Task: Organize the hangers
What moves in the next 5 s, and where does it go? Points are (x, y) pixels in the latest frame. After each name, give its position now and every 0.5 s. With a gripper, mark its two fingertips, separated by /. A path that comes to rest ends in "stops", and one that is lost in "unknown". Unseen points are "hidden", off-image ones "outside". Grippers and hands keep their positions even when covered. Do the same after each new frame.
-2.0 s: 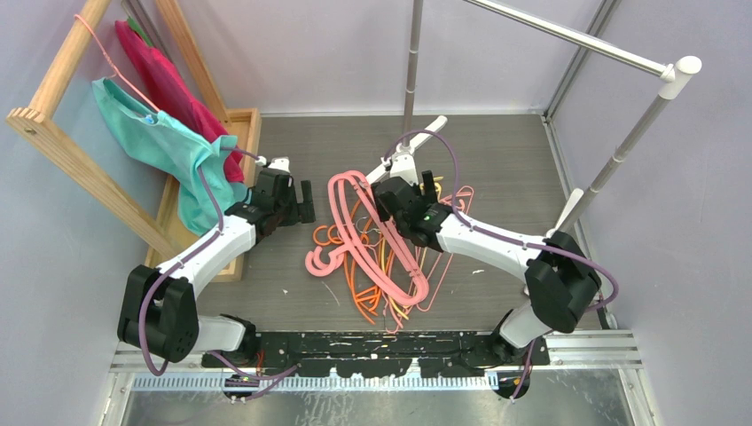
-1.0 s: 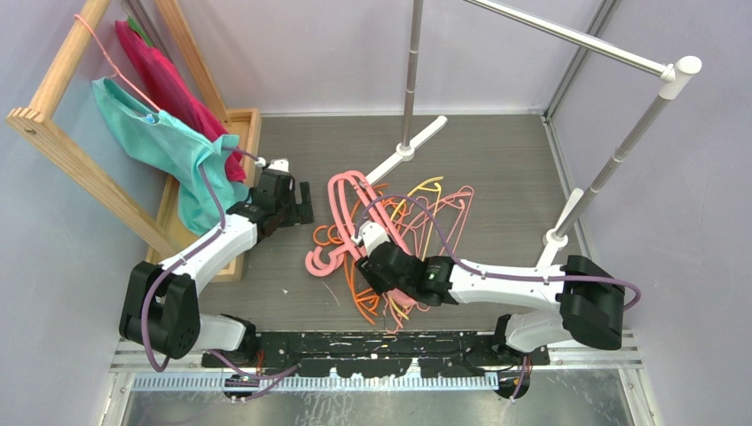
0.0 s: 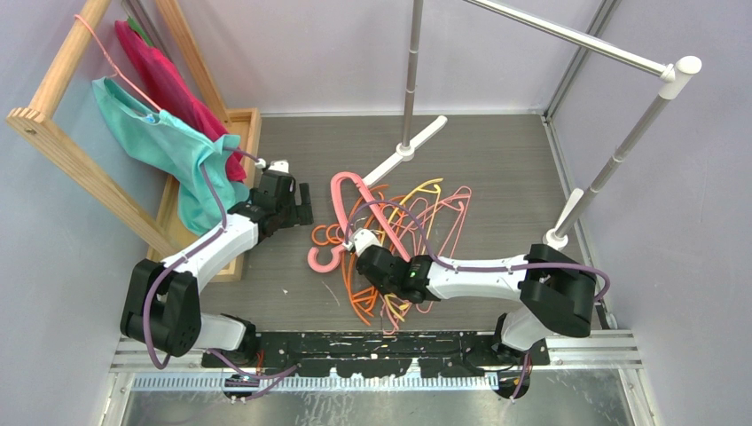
thick pink plastic hanger: (365, 238) (364, 230) (374, 236) (375, 240) (380, 237) (387, 218) (428, 134) (430, 66) (425, 38) (428, 28) (428, 29)
thick pink plastic hanger: (365, 242) (367, 237) (375, 241) (376, 244) (379, 243) stops
robot's right gripper: (377, 278)/(381, 274) (378, 274)/(383, 270) (378, 277)/(396, 265) (380, 267)/(399, 256) (386, 265)/(391, 262) (388, 246)/(392, 245) (418, 161)/(422, 162) (415, 90)/(418, 91) (416, 57)/(418, 58) (420, 38)/(422, 41) (417, 37)/(418, 40)

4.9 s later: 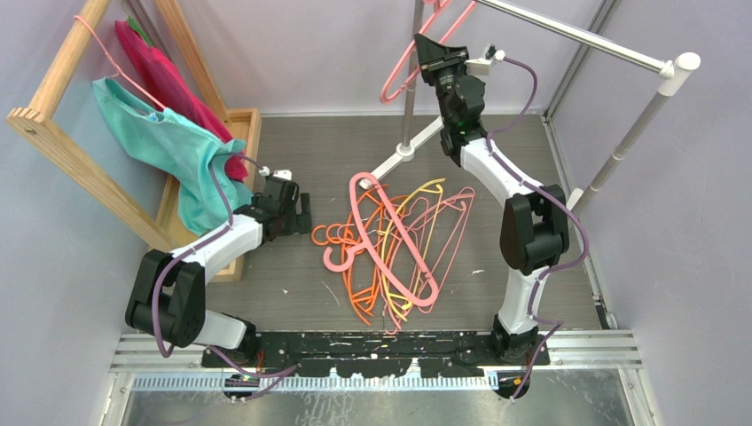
thick pink plastic hanger: (428, 28) (428, 33) (429, 38) (429, 42) (426, 47) stops
thick pink plastic hanger: (382, 241) (382, 241) (382, 241) (382, 241) (385, 242) (390, 232) (427, 178) (490, 110) (507, 71) (483, 54) (460, 51)
robot's right gripper: (418, 37)/(419, 40) (417, 57)/(427, 74) (380, 174)/(408, 174) (384, 274)/(405, 261) (393, 291)/(411, 280) (398, 285)/(403, 282) (422, 226)/(428, 225) (455, 175)/(461, 177) (467, 117)/(472, 120) (444, 93)/(448, 96) (417, 80)/(421, 84)

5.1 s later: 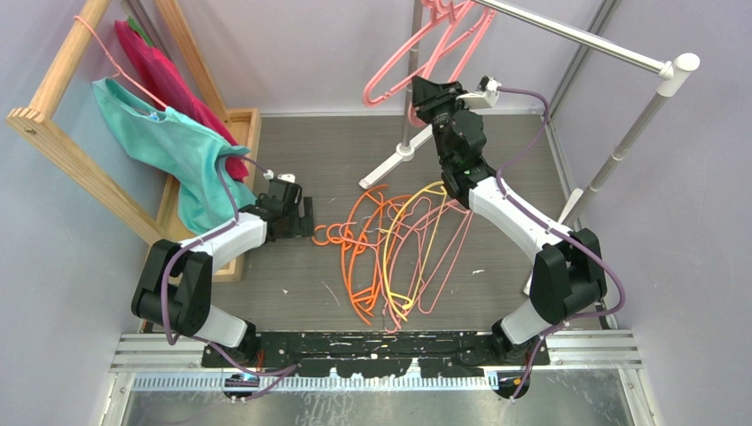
thick pink plastic hanger: (455, 51) (441, 47) (440, 51) (439, 53) (434, 56) (433, 57) (433, 58) (433, 56) stops
yellow hanger: (410, 244) (410, 244) (410, 244) (410, 244) (408, 245) (407, 241) (406, 236) (428, 217) (463, 184) (466, 121) (468, 88)
robot's right gripper: (415, 79)/(419, 82) (406, 86)/(421, 99) (413, 141)/(436, 149) (392, 222)/(416, 221) (381, 260)/(400, 257) (377, 258)/(390, 256) (385, 253)/(387, 253) (401, 231)/(402, 231) (439, 193)/(440, 194) (437, 121)/(438, 122) (444, 89)/(445, 90)

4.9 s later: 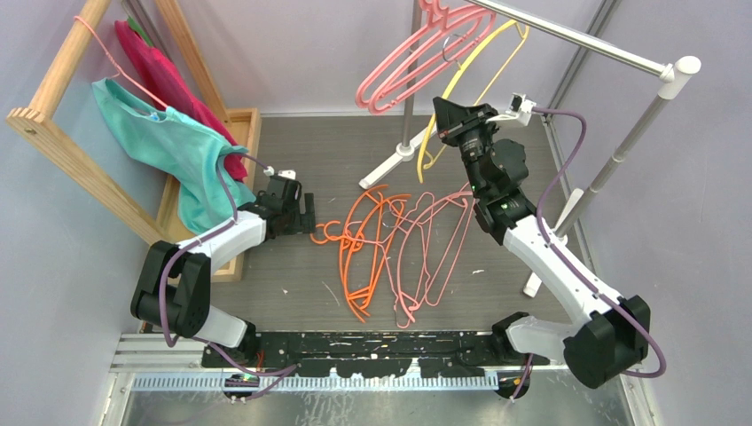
yellow hanger: (466, 89) (483, 73) (497, 59) (500, 61) (494, 69) (492, 86) (489, 89) (487, 89) (485, 88) stops
robot's right gripper: (438, 98)/(439, 99) (457, 74)/(458, 75) (472, 63)/(472, 64) (477, 64)/(478, 66) (469, 85)/(479, 99) (485, 125)/(504, 134) (492, 139)/(514, 141) (401, 184)/(417, 172) (378, 248)/(388, 241) (396, 267)/(406, 264) (397, 266)/(406, 265)

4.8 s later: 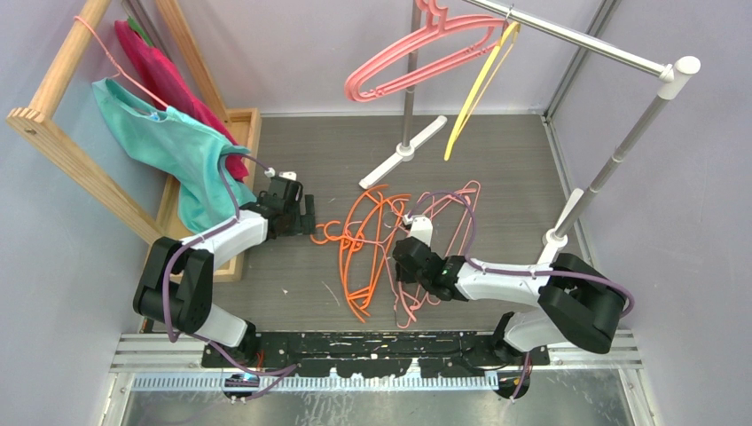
yellow hanger: (482, 86) (480, 84) (481, 82) (482, 80) (482, 78) (481, 76) (486, 79) (484, 87) (493, 83) (497, 82) (508, 84)
pink hanger with metal hook: (424, 245) (415, 238) (402, 232) (380, 198) (373, 171) (387, 150) (412, 109) (425, 79) (436, 59) (448, 56) (466, 58)
robot's right gripper: (398, 266)/(408, 265) (397, 268)/(400, 267) (389, 256)/(391, 256) (359, 240)/(361, 239) (349, 206)/(351, 206) (356, 191)/(358, 191) (377, 143)/(379, 143) (381, 105)/(382, 106) (404, 80)/(406, 80) (417, 67)/(418, 68) (427, 64)/(429, 65)

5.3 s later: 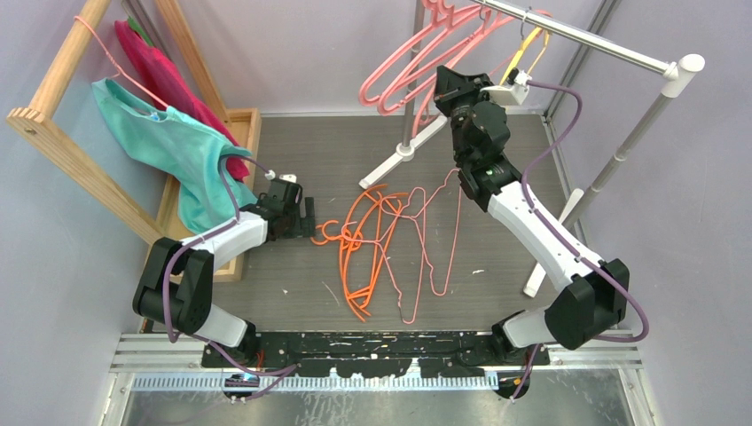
yellow hanger: (516, 85) (539, 97) (544, 103) (540, 104) (545, 106) (547, 107) (545, 107) (542, 107) (536, 107) (531, 107) (530, 106)
pink hanger with metal hook: (477, 61) (500, 70) (506, 75) (488, 87) (503, 89) (506, 89) (498, 89) (492, 88) (485, 85) (487, 81) (489, 79)
thin pink wire hanger: (434, 226) (434, 226) (434, 226) (434, 226) (434, 226) (434, 226) (434, 226) (434, 227) (432, 226) (417, 217) (415, 227)
thin pink wire hanger: (399, 252) (399, 252) (399, 252) (399, 252) (399, 252) (399, 252) (399, 252) (400, 253) (399, 254) (387, 251) (383, 261)
robot's right gripper: (443, 68)/(444, 69) (468, 80)/(469, 81) (467, 80)/(477, 94) (480, 84)/(496, 99) (458, 92)/(477, 93) (393, 212)/(404, 209) (414, 251)/(424, 249) (422, 260)/(431, 259) (428, 260)/(428, 259) (410, 250)/(410, 250) (410, 259)/(411, 258)

